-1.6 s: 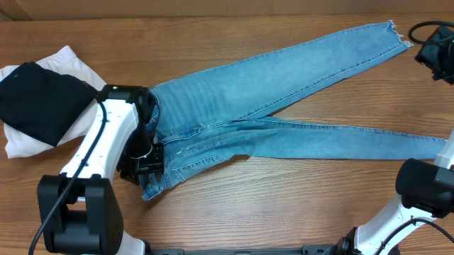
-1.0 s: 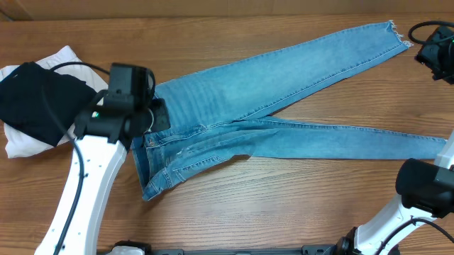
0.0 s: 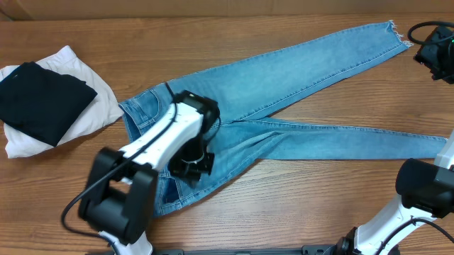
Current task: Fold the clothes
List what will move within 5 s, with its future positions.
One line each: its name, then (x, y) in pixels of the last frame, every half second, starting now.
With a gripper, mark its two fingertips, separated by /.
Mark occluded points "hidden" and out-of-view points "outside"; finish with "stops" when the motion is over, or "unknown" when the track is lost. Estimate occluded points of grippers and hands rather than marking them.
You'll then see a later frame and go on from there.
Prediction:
blue jeans: (252, 118) (252, 113) (252, 109) (247, 102) (243, 95) stops
folded black garment: (44, 102) (44, 102) (44, 102) (44, 102) (44, 102) (34, 106) (23, 111) (19, 114) stops
folded white garment: (58, 103) (58, 103) (58, 103) (58, 103) (58, 103) (52, 105) (45, 107) (42, 108) stops
robot's left gripper: (193, 187)/(193, 187) (182, 139)/(182, 139) (174, 130)/(175, 130) (154, 98)/(156, 97) (126, 99)/(126, 99) (91, 124)/(91, 124) (83, 126)/(83, 126) (114, 93)/(115, 93) (151, 137)/(153, 136) (152, 150)/(154, 150) (152, 150)/(155, 150)
robot's right gripper: (416, 59)/(432, 69) (416, 59)/(432, 69) (416, 59)/(432, 69) (416, 59)/(432, 69) (416, 59)/(432, 69) (416, 59)/(432, 69) (416, 59)/(432, 69) (411, 64)/(429, 75) (390, 120)/(405, 133) (406, 153)/(416, 168) (413, 150)/(424, 167)

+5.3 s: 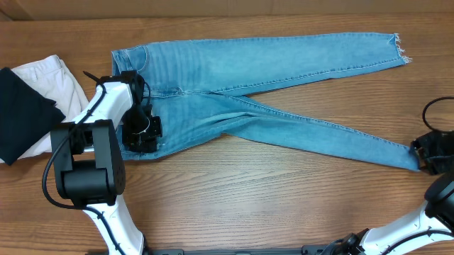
blue jeans: (243, 94) (246, 95) (248, 96) (247, 96) (247, 96) (247, 96) (246, 95) (252, 99) stops
robot's right gripper: (410, 154)/(420, 169) (432, 134)/(432, 134) outside (436, 94)/(446, 107) (419, 101)/(430, 112) (410, 105)/(417, 113) (416, 101)/(416, 101) outside outside (369, 107)/(372, 110) (328, 132)/(332, 134)

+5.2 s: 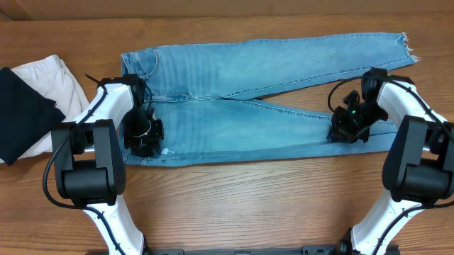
blue jeans: (255, 101) (258, 103) (258, 104) (257, 104) (257, 104) (257, 104) (255, 104) (247, 108) (223, 117) stops
robot's left gripper: (153, 155)/(159, 153) (153, 155)/(159, 153) (151, 155)/(161, 153) (150, 156)/(162, 153) (150, 156)/(162, 153) (150, 156)/(162, 153) (149, 156)/(166, 151) (135, 156)/(156, 148) (107, 148)/(128, 136) (91, 149)/(117, 134) (79, 181)/(99, 159)
robot's right gripper: (329, 140)/(333, 142) (365, 160)/(369, 163) (391, 172)/(394, 175) (428, 111)/(435, 120) (417, 114)/(428, 126) (405, 124)/(417, 136) (416, 115)/(426, 126) (411, 112)/(422, 124) (431, 96)/(445, 112) (418, 105)/(435, 122) (395, 106)/(414, 122)

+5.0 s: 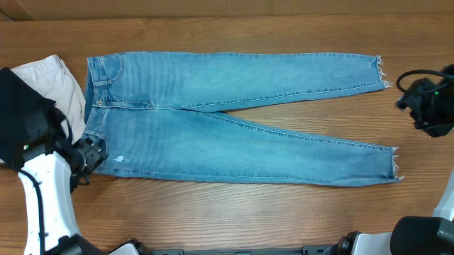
blue jeans: (223, 117) (223, 117) (223, 117) (223, 117) (222, 118) (227, 119) (235, 133) (235, 136) (233, 119) (234, 114) (233, 113)
robot's left gripper: (79, 181)/(99, 159) (92, 178)/(103, 163) (101, 170)/(102, 169) (102, 171)/(103, 170) (105, 174)/(105, 173) (112, 179)/(112, 179) (100, 180)/(101, 180) (91, 182)/(91, 182) (85, 140)/(85, 140) (96, 115)/(97, 115) (100, 115)/(101, 114)
robot's right gripper: (395, 106)/(414, 122) (391, 110)/(411, 125) (390, 136)/(408, 163) (379, 168)/(390, 192) (385, 179)/(385, 179) (417, 153)/(417, 153) outside outside (421, 102)/(421, 102) (415, 66)/(415, 66) (414, 62)/(414, 62)

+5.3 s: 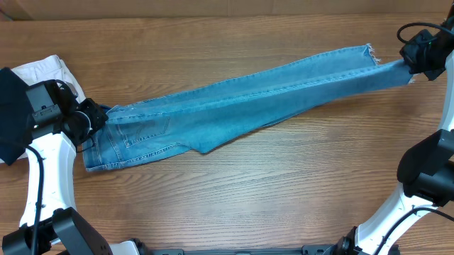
blue jeans: (233, 112) (235, 113) (237, 114) (238, 117) (239, 118) (240, 116) (243, 114) (246, 114) stops
robot's left gripper: (99, 117)/(100, 116) (99, 129)/(99, 128) (104, 141)/(104, 141) (113, 179)/(113, 179) (103, 169)/(103, 168) (106, 155)/(106, 155) (95, 146)/(105, 131) (102, 156)/(113, 139) (83, 140)/(100, 115) (113, 147)/(113, 147) (119, 148)/(119, 148)
robot's right gripper: (408, 61)/(408, 61) (406, 60)/(406, 60) (436, 65)/(436, 65) (442, 71)/(442, 71) (427, 61)/(427, 61) (424, 57)/(424, 57) stops

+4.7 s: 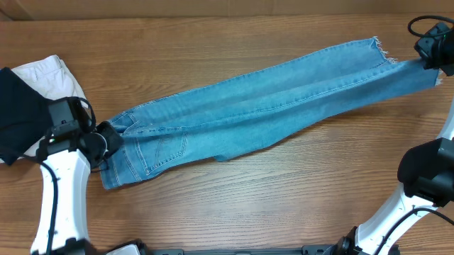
blue jeans: (248, 114) (248, 114) (248, 114) (244, 113) (240, 113) (237, 113) (237, 113) (237, 116) (239, 125) (241, 133) (246, 139)
robot's left gripper: (113, 145)/(114, 145) (117, 139)/(118, 138) (124, 146)/(124, 146) (123, 144)/(123, 144) (123, 144)/(123, 144) (123, 145)/(124, 145) (123, 146)/(124, 145) (123, 146)/(124, 145) (123, 147)/(124, 146) (113, 145)/(118, 141) (105, 130)/(111, 126)
robot's right gripper: (427, 57)/(427, 57) (427, 57)/(427, 57) (426, 56)/(426, 56) (419, 57)/(419, 57) (398, 34)/(400, 36) (378, 43)/(404, 61) (390, 55)/(414, 73) (374, 57)/(396, 73) (379, 66)/(379, 67) (410, 123)/(410, 123) (425, 135)/(432, 139)

